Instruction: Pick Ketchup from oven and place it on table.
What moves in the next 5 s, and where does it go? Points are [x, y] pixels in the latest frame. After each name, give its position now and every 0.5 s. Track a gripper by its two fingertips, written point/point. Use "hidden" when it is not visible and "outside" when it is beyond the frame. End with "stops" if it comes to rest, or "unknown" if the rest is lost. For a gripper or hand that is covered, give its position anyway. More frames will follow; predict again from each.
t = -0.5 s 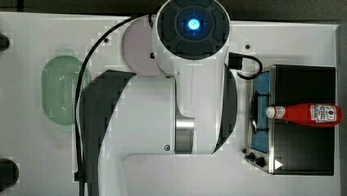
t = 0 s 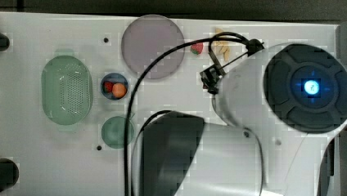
red ketchup bottle: hidden hidden hidden [307, 115] [307, 115] [307, 117] [302, 99] [243, 62] hidden hidden hidden
gripper: [231, 119]/[210, 85] [264, 120]/[252, 89] [332, 135]/[332, 102] [335, 132]/[336, 102] [314, 131]/[316, 103] [325, 132]/[328, 111] [331, 113]/[331, 87] [245, 67]/[236, 43] [172, 83]/[157, 67] [190, 109]/[180, 95] [188, 121]/[177, 107]

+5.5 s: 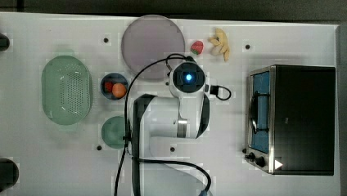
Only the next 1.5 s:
gripper: [190, 103]/[176, 84] [206, 82]/[188, 56] [202, 69]/[180, 36] [206, 78]/[185, 48]

